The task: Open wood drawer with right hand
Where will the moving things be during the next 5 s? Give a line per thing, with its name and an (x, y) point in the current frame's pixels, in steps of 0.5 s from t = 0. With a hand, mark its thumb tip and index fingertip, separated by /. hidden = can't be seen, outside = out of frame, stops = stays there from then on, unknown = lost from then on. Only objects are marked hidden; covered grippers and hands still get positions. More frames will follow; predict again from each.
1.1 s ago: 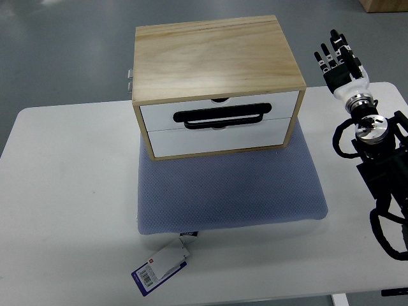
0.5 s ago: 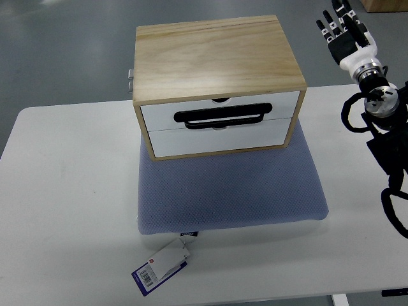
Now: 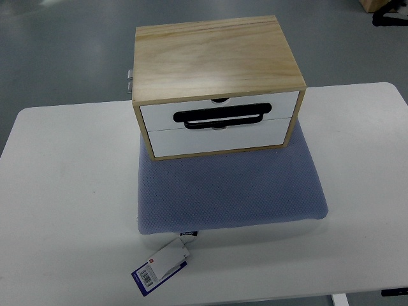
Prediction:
white-front wooden drawer with black handle: (219, 104) (219, 104) (219, 104) (219, 104) (219, 104) (218, 105) (218, 106) (218, 110) (221, 117) (223, 124) (224, 126)
five-fingered robot hand: outside (200, 43)/(198, 0) (217, 138)/(179, 99) (220, 145)/(187, 107) (223, 151)/(195, 113) (228, 156)/(201, 119) (234, 161)/(208, 124) (237, 170)/(209, 133) (240, 180)/(207, 144) (246, 184)/(208, 151) (242, 174)/(200, 140)

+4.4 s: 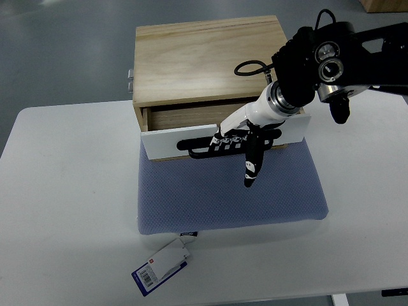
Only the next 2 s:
five-fingered robot hand: (247, 186)/(210, 153) (243, 176)/(202, 142) (238, 166)/(194, 132) (221, 96)/(177, 50) outside

